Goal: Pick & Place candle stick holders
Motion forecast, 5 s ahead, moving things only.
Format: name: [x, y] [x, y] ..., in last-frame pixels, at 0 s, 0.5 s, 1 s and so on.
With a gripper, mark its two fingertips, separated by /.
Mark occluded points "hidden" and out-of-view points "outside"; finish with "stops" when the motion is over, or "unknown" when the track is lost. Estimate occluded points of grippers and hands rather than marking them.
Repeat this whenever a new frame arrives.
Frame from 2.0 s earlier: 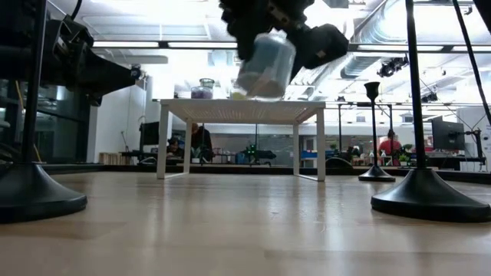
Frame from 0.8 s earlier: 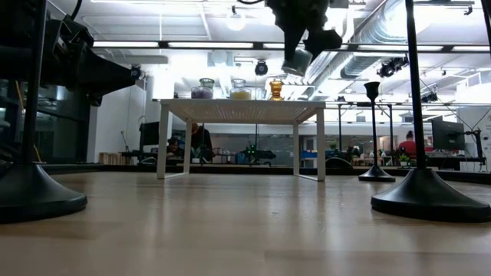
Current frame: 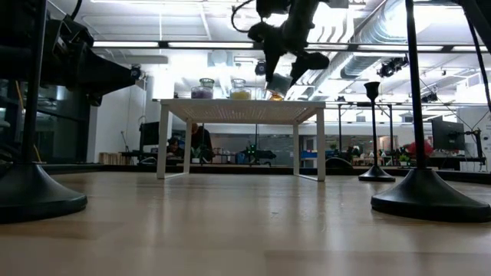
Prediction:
robot's right gripper: [270, 81]/[287, 89] [273, 92]/[291, 97] [272, 97]/[290, 101] [273, 97]/[291, 101] [273, 97]/[291, 101] [271, 100]/[291, 104] [267, 98]/[286, 104] [267, 98]/[286, 104] [265, 95]/[289, 102] [275, 74]/[300, 82] [314, 58]/[341, 60]

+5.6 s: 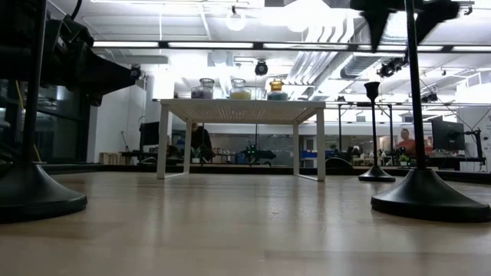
black candlestick holder: [374, 132] [374, 132] [374, 132] [374, 132] [374, 132] [374, 132] [374, 132] [375, 132] [365, 125] [361, 102] [362, 71]
robot's right gripper: [374, 55]/[404, 58] [384, 87]/[414, 92] [361, 118]/[387, 127] [361, 122]/[385, 125] [356, 118]/[382, 121] [359, 119]/[376, 122] [364, 120]/[372, 121] [366, 122]/[367, 122] [357, 120]/[357, 120] [345, 91]/[345, 91] [350, 57]/[350, 57]

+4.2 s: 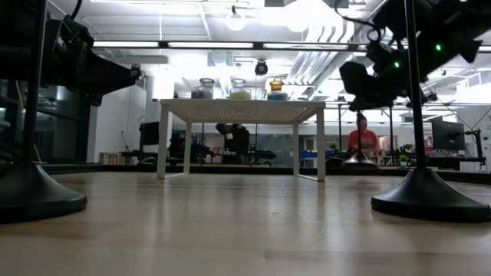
black candlestick holder: [359, 120] [362, 89] [359, 60] [334, 45] [306, 48] [289, 53] [285, 56] stops
robot's right gripper: [349, 110]/[349, 110] [350, 78]/[350, 78] [350, 47]/[350, 47] [324, 29]/[324, 29] [298, 33]/[298, 33] [280, 39]/[280, 39] [278, 46]/[278, 46] [281, 47]/[281, 47] [279, 54]/[279, 54] stops

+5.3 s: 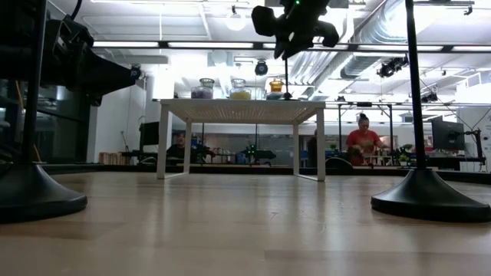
robot's right gripper: [276, 58]/[281, 58] [270, 56]/[287, 58] [275, 52]/[293, 54] [280, 45]/[297, 51] [322, 26]/[335, 37] [407, 45]/[402, 64] outside/[461, 88] [428, 35]/[393, 73] [386, 32]/[365, 65] [365, 21]/[356, 41] [367, 23]/[361, 36]

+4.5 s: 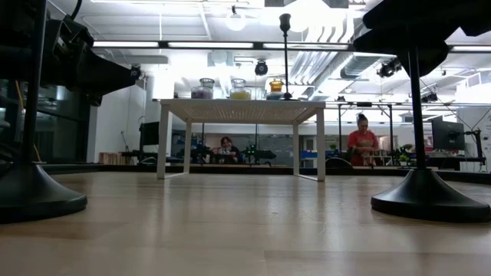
black candlestick holder: [417, 107] [415, 106] [403, 97] [324, 57] [265, 38] [244, 41] [244, 45] [245, 49] stops
robot's right gripper: [365, 21]/[356, 41] [367, 23]/[361, 36] [362, 28]/[362, 29] outside [253, 2]/[253, 2] [237, 14]/[237, 14] [237, 24]/[237, 24] [241, 33]/[241, 33] [239, 45]/[239, 45] [240, 45]/[240, 45] [242, 41]/[242, 41]

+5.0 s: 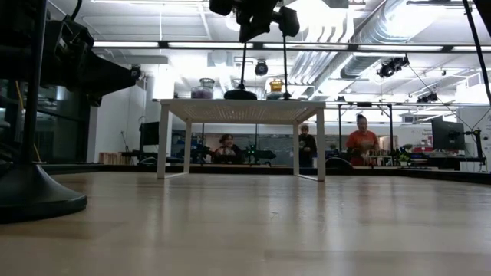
robot's right gripper: [242, 41]/[242, 41] [241, 45]/[241, 45] [244, 45]/[244, 45] [244, 47]/[244, 47] [240, 47]/[248, 48] [233, 49]/[248, 52] [230, 52]/[245, 56] [228, 52]/[243, 57] [234, 53]/[249, 58] [229, 57]/[245, 64] [235, 57]/[250, 62]

